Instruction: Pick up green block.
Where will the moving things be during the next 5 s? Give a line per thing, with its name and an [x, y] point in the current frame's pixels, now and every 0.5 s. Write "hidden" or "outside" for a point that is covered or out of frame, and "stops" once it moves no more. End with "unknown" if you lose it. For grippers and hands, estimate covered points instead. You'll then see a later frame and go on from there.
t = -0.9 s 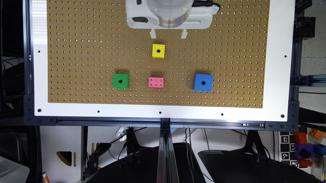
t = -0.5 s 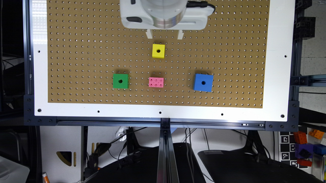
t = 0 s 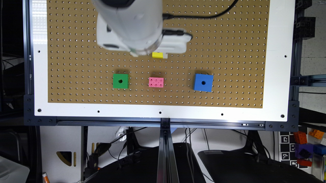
gripper: [151, 54] [134, 64] [123, 72] [111, 71] [110, 70] [117, 73] [119, 74] [119, 79] [122, 80] stops

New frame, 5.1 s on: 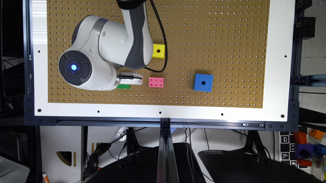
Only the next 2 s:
green block: [123, 82] [123, 82] [119, 82] [115, 80] [110, 78]
gripper: [123, 81] [123, 81] [119, 81] [113, 79] [110, 78]

